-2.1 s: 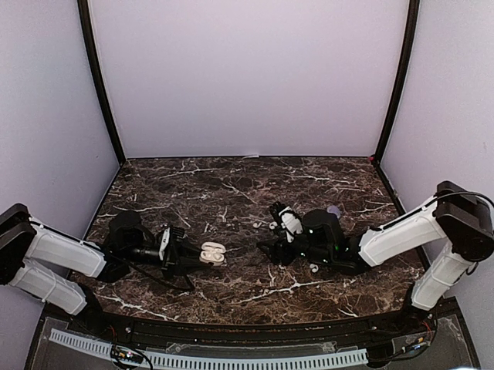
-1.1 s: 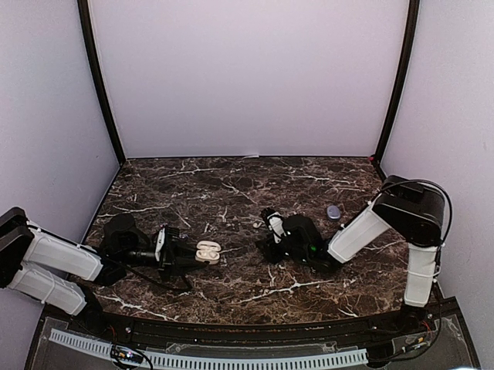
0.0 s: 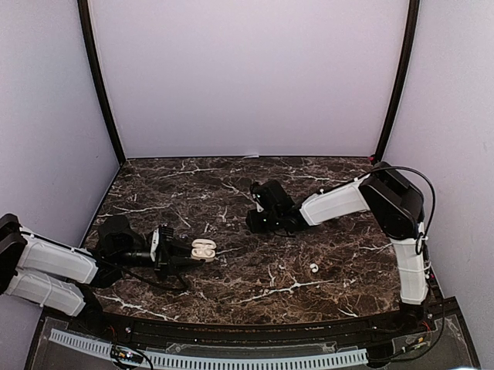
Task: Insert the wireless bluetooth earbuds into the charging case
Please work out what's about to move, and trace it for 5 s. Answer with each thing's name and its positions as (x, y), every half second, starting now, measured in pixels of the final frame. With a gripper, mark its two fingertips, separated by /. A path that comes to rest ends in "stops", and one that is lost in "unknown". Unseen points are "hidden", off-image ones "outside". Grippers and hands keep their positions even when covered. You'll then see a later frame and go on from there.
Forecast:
right gripper: (252, 230)/(246, 220) (252, 230)/(248, 222) (249, 230)/(246, 223) (252, 235)/(248, 228) (260, 248)/(256, 241) (270, 261)/(265, 254) (273, 260)/(268, 254) (279, 270)/(275, 264) (278, 269)/(273, 262) (276, 268)/(271, 261) (275, 265)/(270, 259)

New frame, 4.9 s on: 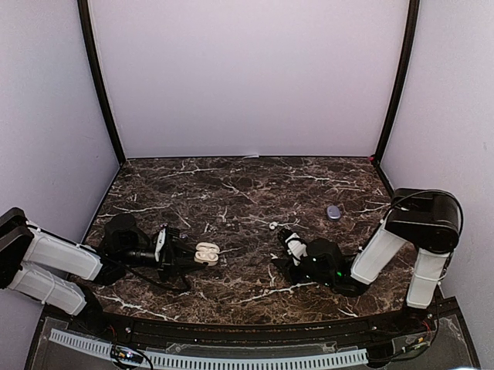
beige charging case: (207, 254) (207, 254) (206, 253) (206, 253) (207, 256) (211, 256) (217, 259) (224, 263) (228, 262) (231, 263) (236, 266)
beige earbud: (274, 257) (273, 256) (273, 256) (273, 255) (275, 258) (273, 258) (270, 256) (259, 251) (250, 249) (253, 253) (251, 261)
left gripper: (208, 265)/(205, 254) (208, 265)/(205, 254) (207, 265)/(204, 253) (207, 264)/(204, 253) (208, 267)/(205, 255) (211, 268)/(208, 256) (216, 271)/(215, 259) (222, 274)/(222, 262) (225, 274)/(226, 262) (228, 274)/(229, 262) (232, 276)/(234, 264)
right gripper: (276, 266)/(271, 260) (273, 263)/(269, 257) (273, 262)/(270, 257) (273, 261)/(271, 256) (276, 262)/(274, 258) (273, 262)/(273, 258) (269, 260)/(270, 256) (259, 255)/(260, 250) (250, 253)/(252, 248) (254, 257)/(254, 251) (251, 265)/(252, 259)

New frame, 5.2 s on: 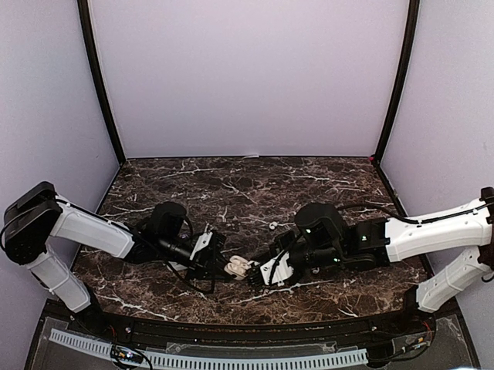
beige earbud: (249, 264) (245, 268) (243, 268) (242, 269) (241, 269) (240, 270) (238, 271) (238, 272) (236, 272) (233, 274) hidden
right gripper: (249, 268)/(250, 262) (246, 270)/(245, 264) (245, 270)/(243, 264) (243, 270)/(241, 264) (242, 270)/(239, 264) (240, 271)/(238, 264) (239, 272)/(236, 265) (240, 274)/(236, 266) (243, 268)/(239, 259) (248, 245)/(246, 235) (242, 252)/(241, 244)

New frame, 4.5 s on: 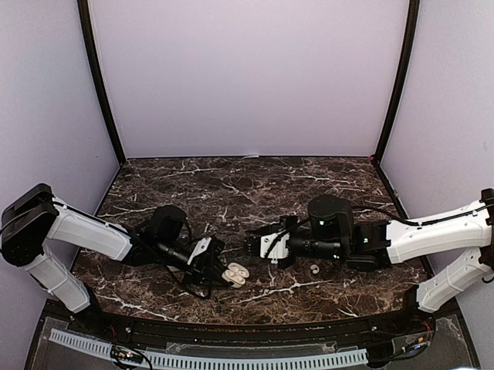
beige charging case: (235, 274) (235, 273) (235, 272) (233, 254) (231, 231) (232, 229) (232, 228) (229, 221) (220, 208) (216, 202) (215, 200)
left gripper: (232, 284)/(234, 271) (232, 283)/(234, 269) (232, 281)/(234, 268) (231, 263)/(232, 250) (230, 240)/(229, 229) (230, 236)/(230, 226) (231, 234)/(231, 225) (227, 226)/(228, 217) (217, 213)/(219, 204) (210, 206)/(210, 198) (198, 205)/(198, 196)
right gripper: (249, 244)/(247, 234) (242, 253)/(240, 245) (235, 262)/(234, 257) (263, 237)/(260, 231) (297, 205)/(293, 199) (300, 205)/(296, 199) (302, 206)/(298, 200) (300, 208)/(296, 201) (299, 209)/(295, 201) (306, 205)/(301, 192) (315, 203)/(310, 187)

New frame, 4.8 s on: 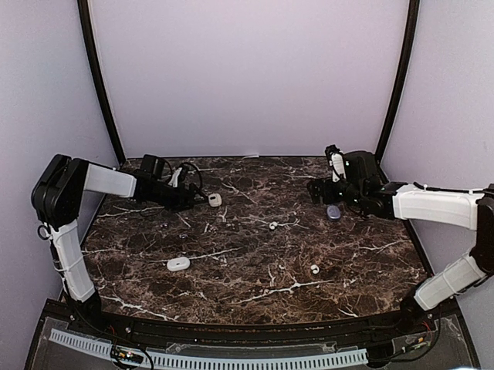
purple charging case: (333, 212) hidden hidden hidden (333, 212) (333, 212) hidden (262, 235) (256, 235) (251, 238) (246, 243)
left gripper: (205, 203)/(204, 194) (185, 211)/(187, 200) (166, 219)/(170, 205) (154, 224)/(160, 210) (154, 226)/(161, 211) (158, 227)/(166, 213) (174, 228)/(184, 218) (223, 231)/(227, 224) (246, 238)/(247, 228) (249, 243)/(250, 233) (244, 250)/(245, 240)
right gripper: (313, 200)/(307, 184) (320, 207)/(314, 192) (326, 214)/(321, 199) (330, 217)/(326, 203) (330, 216)/(327, 204) (325, 216)/(323, 205) (294, 224)/(291, 213) (256, 244)/(264, 230) (251, 244)/(259, 230) (249, 246)/(259, 230) (248, 252)/(261, 231)

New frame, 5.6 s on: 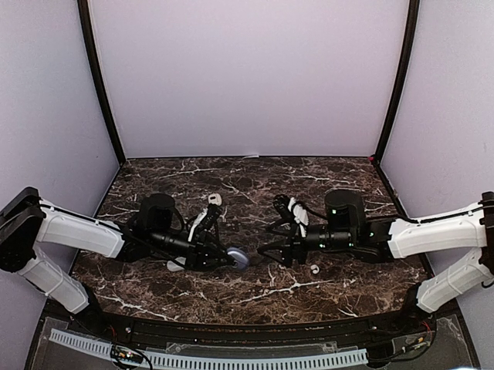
purple charging case: (238, 257) (234, 258) (231, 258) (230, 259) (229, 257) (228, 254) (229, 260) stops
left gripper: (235, 264)/(236, 253) (231, 265)/(232, 253) (228, 266)/(229, 253) (228, 267)/(228, 253) (227, 265)/(227, 252) (226, 263)/(226, 250) (226, 268)/(227, 255) stops
right gripper: (258, 251)/(266, 229) (253, 259)/(257, 239) (247, 265)/(249, 246) (241, 265)/(244, 245) (236, 264)/(241, 246) (235, 260)/(241, 244) (241, 254)/(243, 240) (240, 258)/(242, 243) (237, 266)/(240, 250) (234, 270)/(238, 254) (234, 270)/(238, 254)

